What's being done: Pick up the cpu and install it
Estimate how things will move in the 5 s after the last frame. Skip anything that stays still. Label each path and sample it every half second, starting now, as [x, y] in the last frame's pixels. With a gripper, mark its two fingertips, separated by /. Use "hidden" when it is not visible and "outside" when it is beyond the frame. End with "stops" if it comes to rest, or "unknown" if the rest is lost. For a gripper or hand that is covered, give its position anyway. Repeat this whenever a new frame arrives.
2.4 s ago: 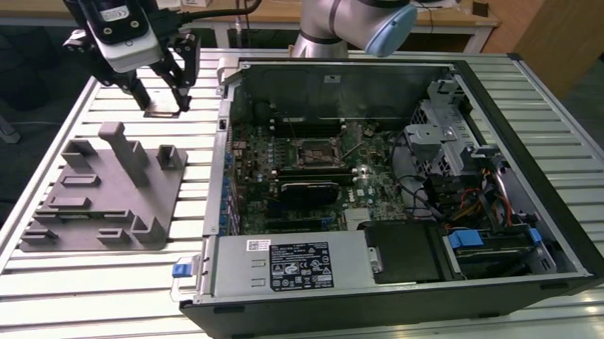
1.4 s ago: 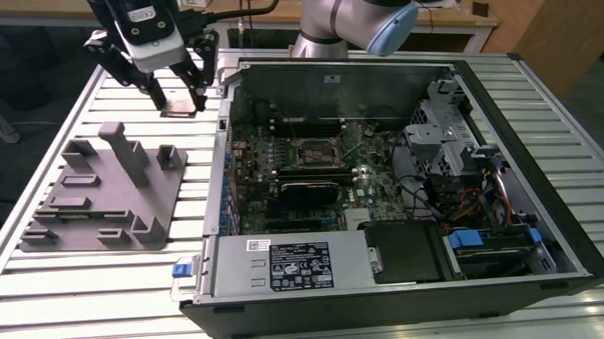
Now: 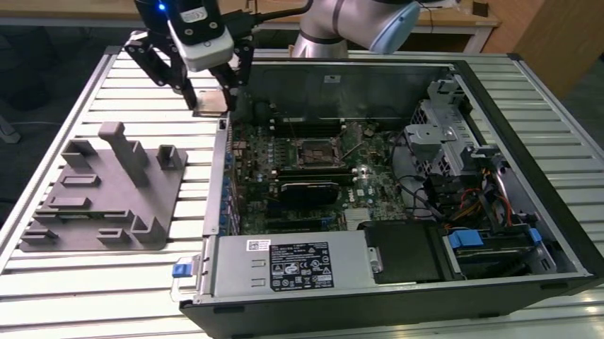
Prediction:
square silver CPU: [210, 104] [224, 104] [238, 103] [249, 102] [260, 102] [271, 101] [280, 101] [288, 102] [296, 103] [304, 103] [310, 105]
gripper: [228, 106]/[195, 106] [241, 106]/[208, 106] [254, 106]/[221, 105] [265, 105]/[232, 105] [275, 105]/[243, 105] [287, 104]/[254, 104] [296, 103]/[263, 103] [302, 104]/[271, 104] [310, 106]/[279, 105] [318, 106]/[287, 106] [324, 108]/[293, 107]

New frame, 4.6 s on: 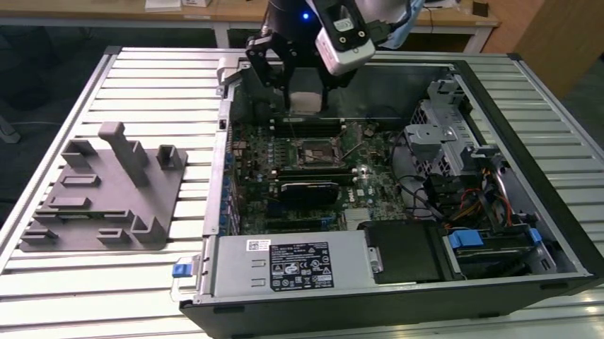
square silver CPU: [306, 104] [310, 106] [311, 109] [312, 112] [313, 114] [314, 117] [315, 120] [316, 122] stops
gripper: [320, 106]/[289, 106] [324, 108]/[294, 108] [326, 111]/[296, 111] [327, 114]/[297, 114] [328, 116]/[298, 116] [328, 119]/[299, 119] [329, 122]/[301, 122] [330, 124]/[302, 124] stops

